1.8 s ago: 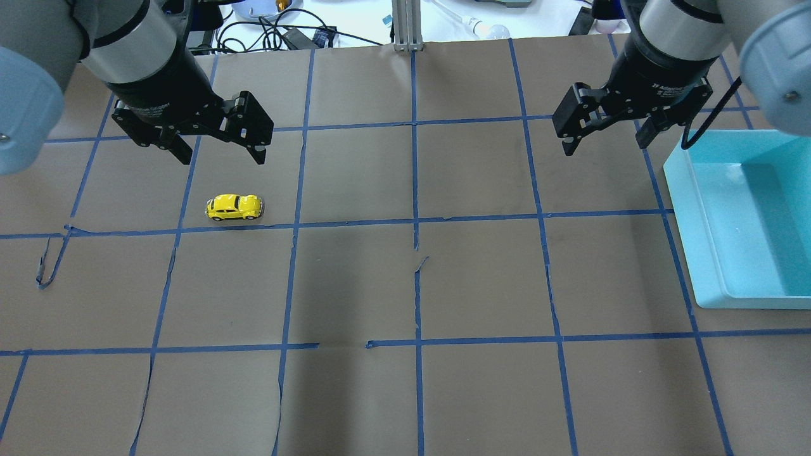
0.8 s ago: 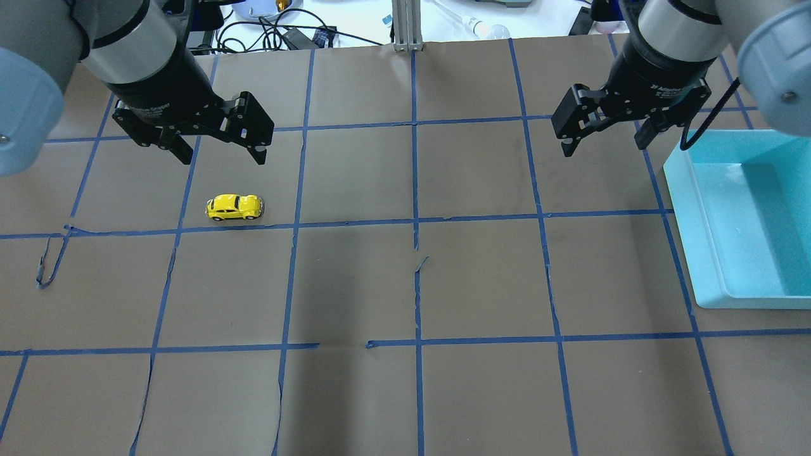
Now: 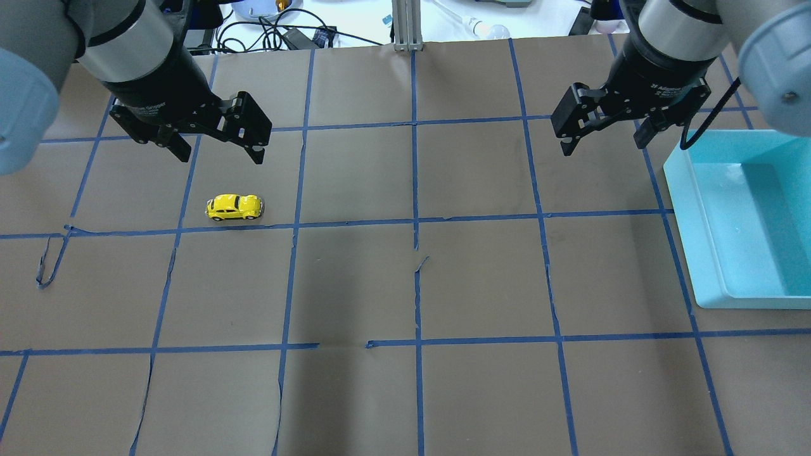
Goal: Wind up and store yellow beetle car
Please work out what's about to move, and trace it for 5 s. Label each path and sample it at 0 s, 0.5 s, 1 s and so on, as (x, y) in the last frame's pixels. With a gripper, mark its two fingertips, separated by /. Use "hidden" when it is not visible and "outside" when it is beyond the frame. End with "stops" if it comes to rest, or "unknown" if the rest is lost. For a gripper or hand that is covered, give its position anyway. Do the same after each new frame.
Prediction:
robot's left gripper: (191, 157)/(259, 158) (188, 158)/(255, 158) (188, 159)/(256, 159) (188, 156)/(252, 161) (197, 153)/(238, 179) (216, 158)/(213, 197) (227, 166)/(209, 201) (225, 176)/(211, 212) (225, 183)/(215, 219) (232, 183)/(223, 218) (233, 189)/(226, 217)

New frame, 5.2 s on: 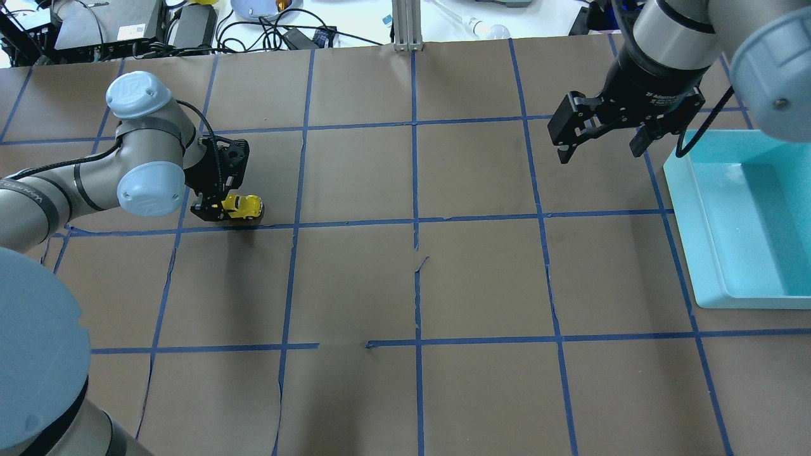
yellow beetle toy car: (234, 206) (234, 206) (234, 206) (234, 206) (228, 207) (216, 209) (205, 209) (196, 210) (186, 211) (172, 214) (165, 215)
robot's left gripper: (233, 189)/(226, 218) (233, 190)/(226, 218) (232, 193)/(227, 214) (231, 196)/(227, 212) (228, 196)/(225, 212) (213, 198)/(210, 214) (203, 198)/(199, 214) (192, 200)/(188, 216) (185, 201)/(180, 217) (170, 203)/(165, 219) (162, 207)/(156, 223)

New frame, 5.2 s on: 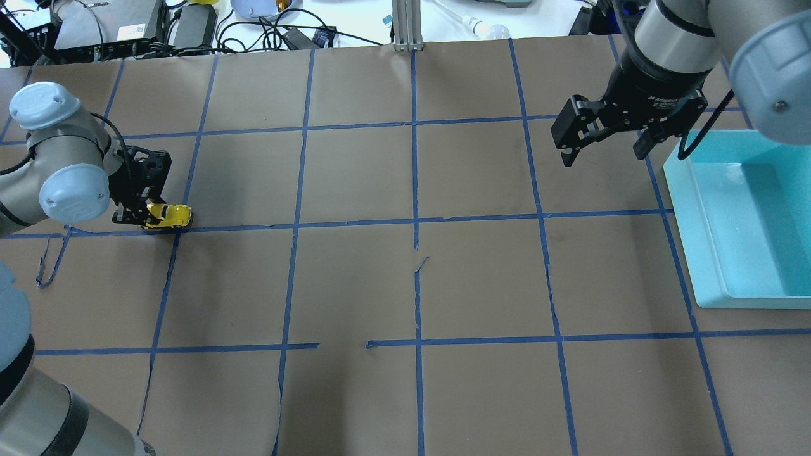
yellow beetle toy car: (163, 215) (188, 215) (326, 215) (479, 214) (600, 214) (642, 213) stops
robot's left gripper: (161, 207)/(156, 223) (160, 194)/(149, 230) (159, 192)/(148, 230) (161, 185)/(157, 222) (174, 158)/(193, 194) (168, 148)/(219, 167) (162, 162)/(227, 165) (178, 157)/(245, 156) stops
robot's right gripper: (568, 162)/(634, 155) (568, 162)/(634, 155) (568, 162)/(633, 155) (568, 160)/(634, 153) (567, 159)/(633, 153) (568, 160)/(633, 154) (590, 167)/(650, 157) (614, 187)/(660, 167) (621, 217)/(651, 182) (641, 227)/(652, 185) (636, 226)/(644, 185)

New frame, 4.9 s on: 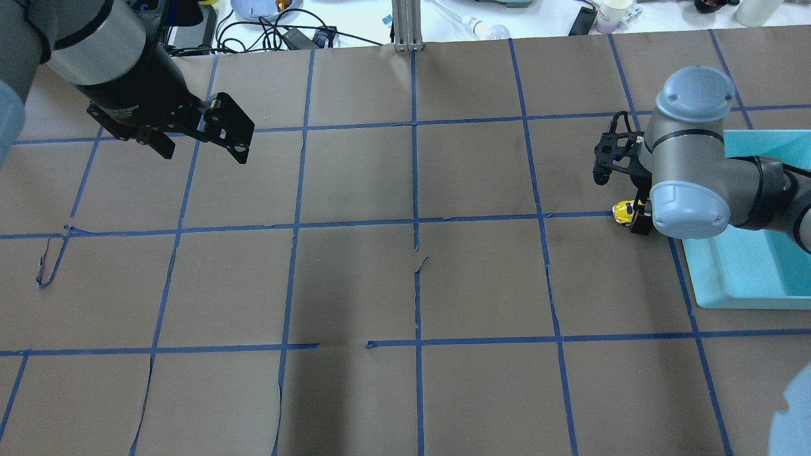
yellow beetle toy car: (642, 213) (642, 213) (637, 208) (629, 200) (620, 192) (672, 172) (729, 152) (763, 167) (764, 196) (751, 213) (746, 217)
robot's right gripper: (637, 226)/(645, 185) (638, 230)/(645, 190) (635, 235)/(640, 196) (638, 228)/(640, 202) (620, 204)/(621, 184) (615, 168)/(614, 147) (719, 152)/(713, 130) (773, 170)/(764, 150) (765, 203)/(757, 183) (751, 221)/(743, 202) (748, 222)/(740, 204)

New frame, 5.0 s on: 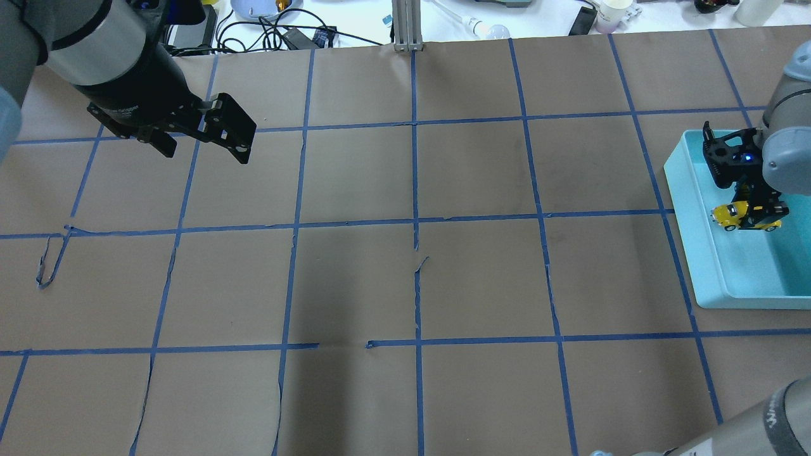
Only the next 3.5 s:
robot's right gripper: (748, 222)/(740, 204) (753, 222)/(741, 191) (779, 199)/(778, 154) (767, 189)/(805, 150) (691, 178)/(753, 164) (621, 163)/(689, 164) (583, 171)/(652, 172) (571, 176)/(639, 176)

